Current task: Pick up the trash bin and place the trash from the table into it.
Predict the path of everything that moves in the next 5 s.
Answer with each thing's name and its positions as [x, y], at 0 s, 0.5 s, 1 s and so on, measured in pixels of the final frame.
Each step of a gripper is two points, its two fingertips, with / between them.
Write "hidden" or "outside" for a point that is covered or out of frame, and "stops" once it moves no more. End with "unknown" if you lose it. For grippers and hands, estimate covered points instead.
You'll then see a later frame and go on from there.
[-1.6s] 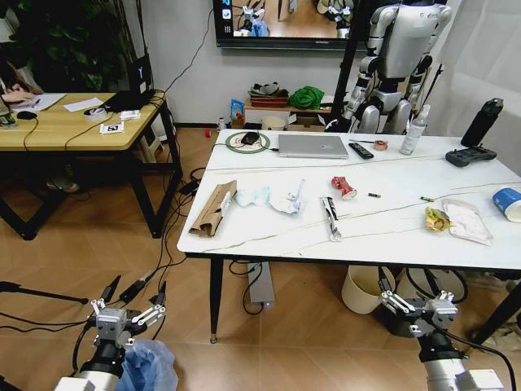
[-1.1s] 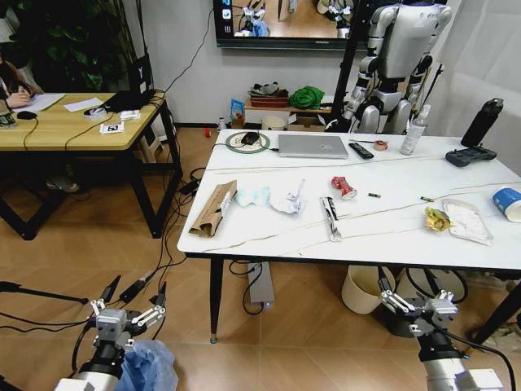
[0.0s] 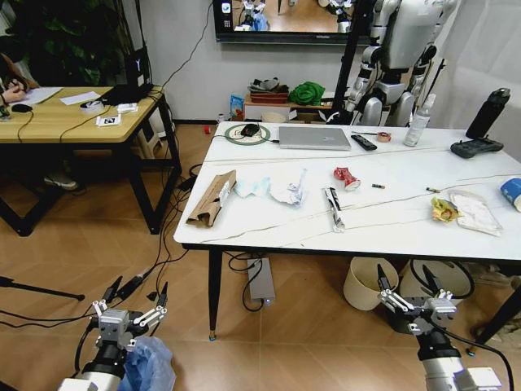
trash bin with blue liner: [138, 370] [135, 369] [132, 368] [129, 368] [124, 367] [120, 366] [116, 365] [113, 364] [110, 363] [106, 362] [101, 360]

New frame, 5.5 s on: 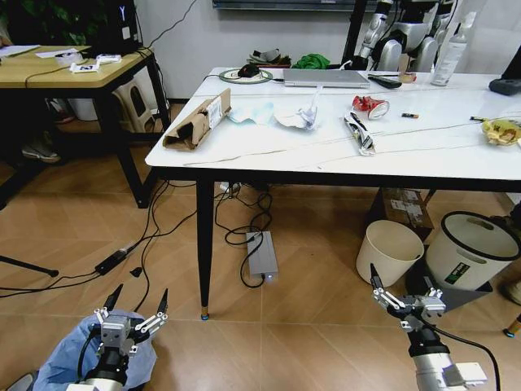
trash bin with blue liner: [97, 358] [93, 357] [89, 355] [85, 353] stops
robot's left gripper: [123, 287]/[163, 291] [124, 287]/[164, 290] [124, 287]/[164, 291] [124, 287]/[164, 290] [123, 286]/[163, 289] [109, 282]/[151, 283] [84, 277]/[128, 278] [51, 277]/[98, 281] [44, 290]/[91, 293] [58, 301]/[101, 303] [50, 309]/[93, 311]
robot's right gripper: [413, 267]/[375, 268] [412, 267]/[374, 268] [411, 267]/[374, 268] [411, 267]/[374, 268] [412, 266]/[374, 267] [412, 267]/[374, 268] [411, 267]/[374, 268] [408, 264]/[371, 266] [405, 263]/[368, 264] stops

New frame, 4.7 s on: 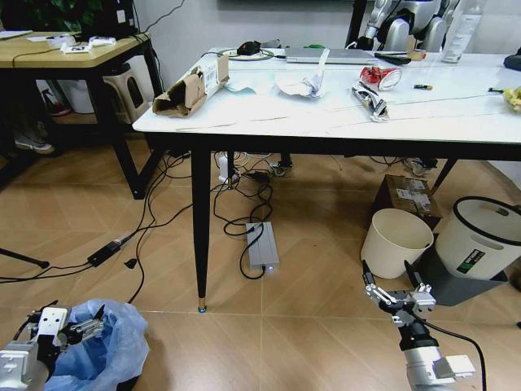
robot's left gripper: [58, 303]/[101, 305] [43, 311]/[86, 313] [18, 314]/[64, 315] [27, 324]/[70, 324] [39, 332]/[78, 334] [39, 334]/[77, 335] [31, 332]/[70, 332] [32, 334]/[70, 333] [29, 348]/[67, 349] [22, 356]/[62, 356] [30, 358]/[69, 354]
robot's right gripper: [403, 263]/[367, 264] [399, 264]/[364, 266] [397, 264]/[362, 266] [397, 264]/[362, 266] stops

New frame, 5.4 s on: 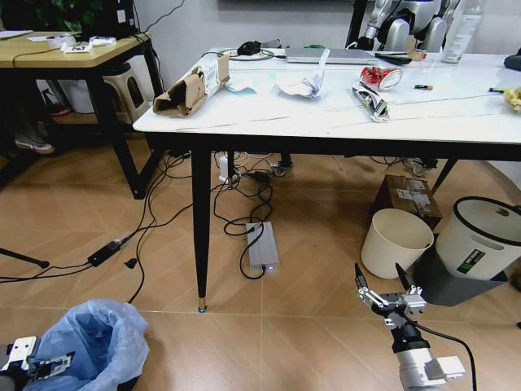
trash bin with blue liner: [82, 351] [87, 350] [92, 349] [98, 347] [107, 345] [145, 338] [172, 335] [194, 336] [209, 337] [213, 338] [212, 339]
robot's left gripper: [32, 360]/[71, 353] [39, 360]/[74, 354] [47, 358]/[64, 355] [57, 355]/[57, 355] [69, 348]/[69, 348] [117, 323]/[117, 323] [147, 311]/[147, 311] [165, 312]/[165, 312] [170, 315]/[170, 315] stops
robot's right gripper: [394, 266]/[359, 268] [395, 266]/[361, 268] [395, 266]/[360, 268] [396, 266]/[361, 268] [396, 267]/[361, 268] [399, 267]/[363, 269] [400, 269]/[364, 270] [400, 277]/[366, 278] [401, 282]/[368, 281] [405, 283]/[371, 283] [416, 288]/[378, 289]

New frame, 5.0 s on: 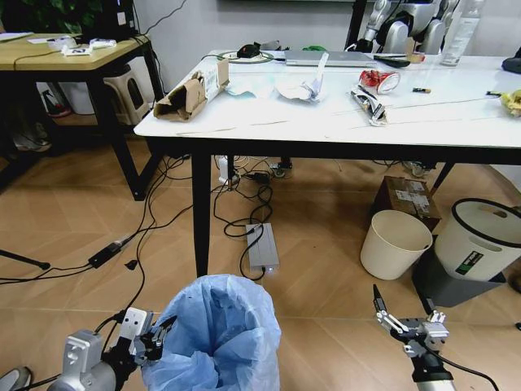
robot's right gripper: [416, 288]/[378, 289] [429, 290]/[388, 292] [428, 289]/[387, 290] [426, 287]/[385, 288] [424, 285]/[384, 286] stops

